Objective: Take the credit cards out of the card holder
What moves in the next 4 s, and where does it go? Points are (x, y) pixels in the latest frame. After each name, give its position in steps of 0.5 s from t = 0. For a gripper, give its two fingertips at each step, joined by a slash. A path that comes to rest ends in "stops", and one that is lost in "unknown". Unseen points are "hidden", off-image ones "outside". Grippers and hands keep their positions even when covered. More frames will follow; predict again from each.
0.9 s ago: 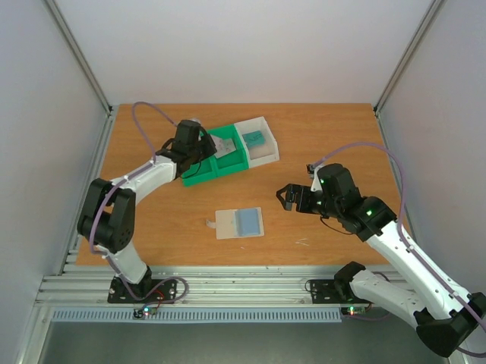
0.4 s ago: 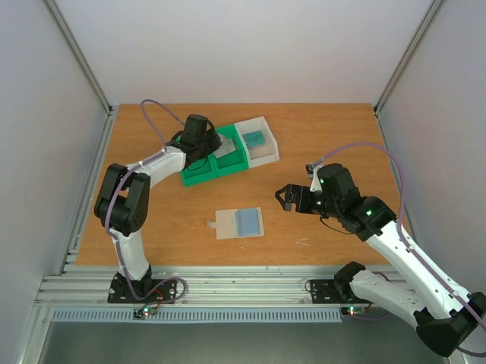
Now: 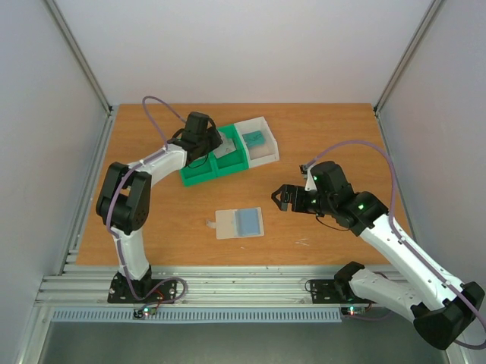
robot's left gripper: (217, 138)/(217, 138) (217, 140)/(218, 140) (219, 142)/(219, 142) (219, 144)/(222, 142) (214, 140)/(224, 135) (202, 135)/(226, 125) (184, 153)/(211, 149) (172, 183)/(196, 186) (168, 184)/(192, 188)
robot's right gripper: (273, 196)/(298, 199) (273, 196)/(298, 198) (274, 196)/(299, 198) (276, 193)/(302, 196) (276, 191)/(302, 193) (282, 190)/(309, 194) (285, 187)/(314, 191) (284, 189)/(313, 193) (286, 183)/(314, 186)

